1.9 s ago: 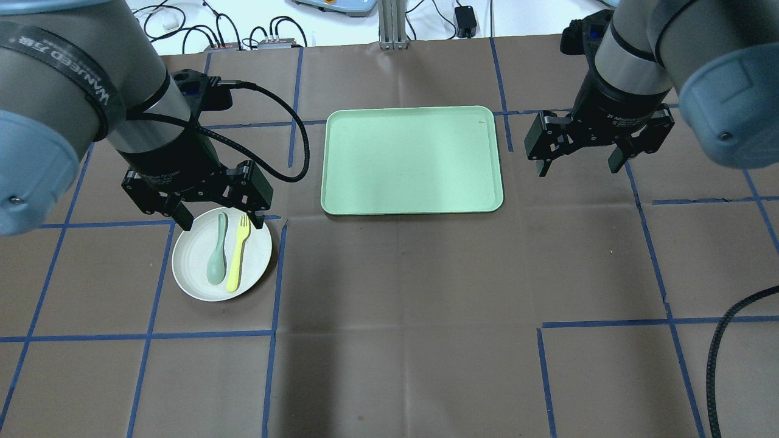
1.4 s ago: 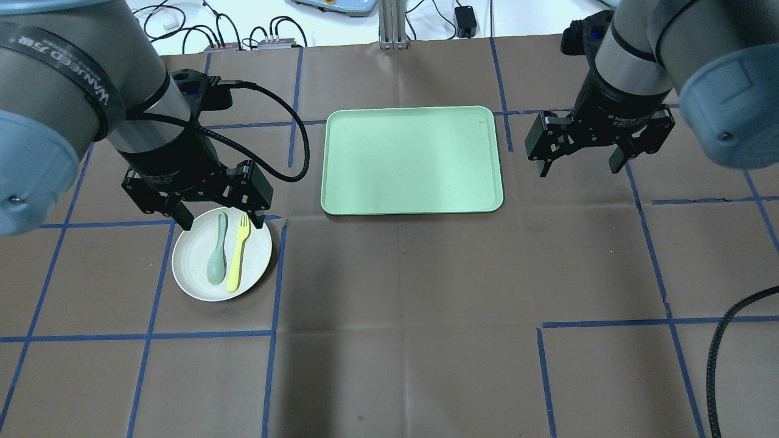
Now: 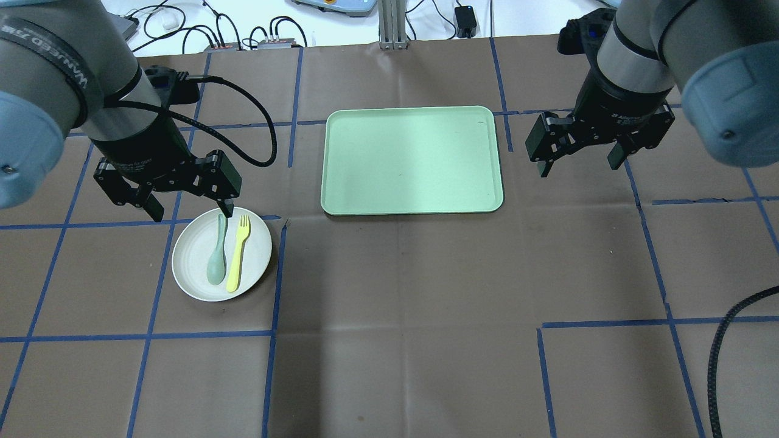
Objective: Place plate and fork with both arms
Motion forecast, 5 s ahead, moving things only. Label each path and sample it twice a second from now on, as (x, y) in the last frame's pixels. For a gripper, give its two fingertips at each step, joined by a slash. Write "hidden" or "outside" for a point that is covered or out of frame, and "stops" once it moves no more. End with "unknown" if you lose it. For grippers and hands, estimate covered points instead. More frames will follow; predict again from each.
white round plate: (222, 254) (222, 254) (222, 254) (222, 254) (222, 254) (222, 254) (222, 254) (225, 254) (231, 247) (248, 224) (300, 186)
yellow plastic fork: (239, 253) (239, 253) (239, 253) (239, 253) (239, 253) (239, 253) (239, 253) (243, 253) (248, 245) (265, 222) (316, 184)
pale green spoon: (218, 249) (218, 249) (218, 249) (218, 249) (218, 249) (218, 249) (218, 249) (222, 250) (227, 243) (244, 222) (293, 184)
robot's left gripper: (164, 217)/(228, 213) (152, 226)/(209, 225) (149, 235)/(196, 238) (146, 244)/(185, 246) (153, 245)/(186, 245) (163, 240)/(191, 241) (174, 246)/(197, 246) (186, 248)/(190, 248) (187, 242)/(188, 242) (200, 226)/(201, 226) (249, 187)/(250, 187)

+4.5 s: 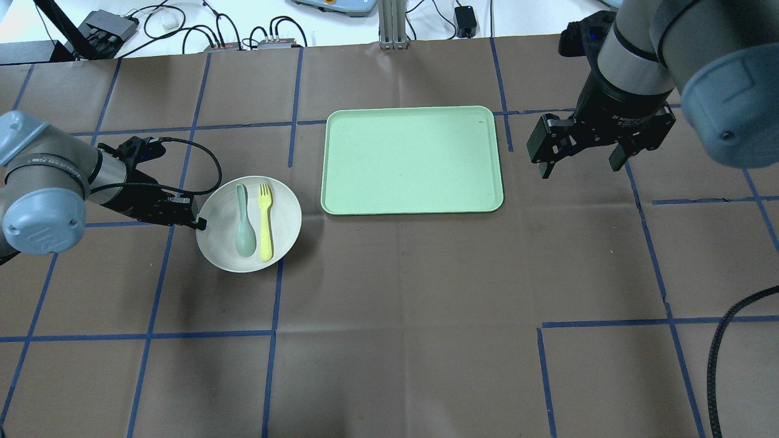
white round plate: (248, 224) (301, 185) (369, 144) (400, 133) (403, 136) (404, 143) stops
yellow plastic fork: (265, 221) (317, 184) (382, 144) (411, 133) (414, 136) (415, 144) stops
pale green spoon: (245, 221) (294, 184) (361, 144) (392, 133) (395, 136) (397, 144) stops
robot's left gripper: (201, 226)/(202, 225) (250, 187)/(251, 186) (321, 144)/(322, 143) (354, 133)/(355, 133) (357, 137)/(359, 136) (359, 144)/(360, 144) (353, 150)/(364, 147) (305, 141)/(346, 132) (225, 171)/(278, 164) (169, 221)/(231, 216) (165, 220)/(223, 230)
robot's right gripper: (546, 172)/(610, 166) (546, 172)/(610, 166) (546, 172)/(610, 166) (546, 172)/(610, 166) (546, 172)/(611, 166) (547, 172)/(611, 166) (547, 172)/(611, 166) (546, 170)/(611, 165) (546, 169)/(611, 163) (544, 159)/(608, 154) (526, 132)/(587, 130)

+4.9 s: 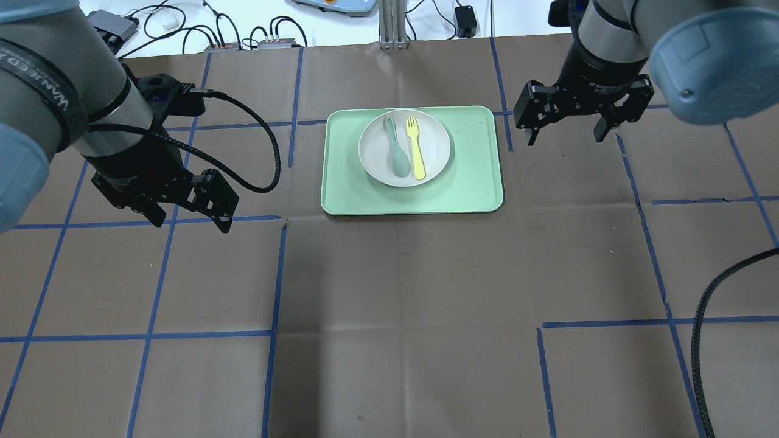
robot's left gripper: (165, 221)/(225, 228) (160, 217)/(218, 229) (158, 207)/(217, 219) (157, 202)/(216, 215) stops
robot's right gripper: (531, 137)/(593, 135) (474, 110)/(530, 108) (415, 105)/(464, 104) (404, 117)/(447, 117) (407, 132)/(444, 131) (413, 140)/(436, 140) (416, 146)/(434, 145) (415, 150)/(433, 150) (416, 152)/(432, 151) (421, 151)/(426, 151) (421, 147)/(425, 147)

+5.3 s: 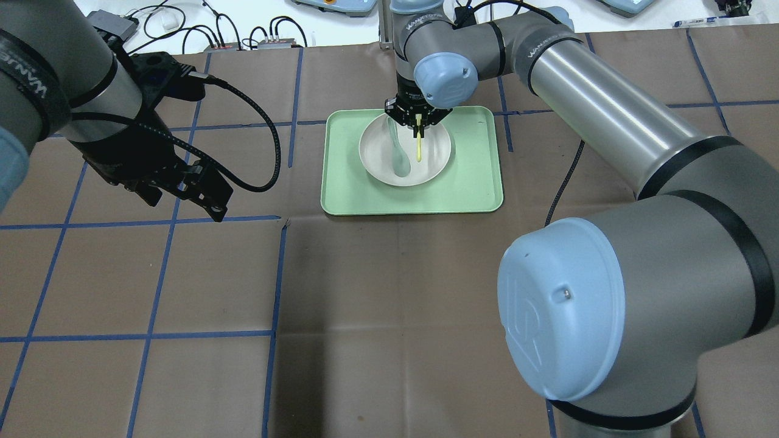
yellow plastic fork: (419, 131) (423, 122) (470, 130) (480, 145) (483, 151) stops
robot's right gripper: (420, 136)/(424, 136) (433, 121)/(437, 121) (471, 126)/(475, 126) (482, 146)/(485, 146) (479, 153)/(483, 153) (471, 143)/(502, 142) (478, 126)/(523, 121) (515, 136)/(569, 129) (537, 169)/(599, 162) stops

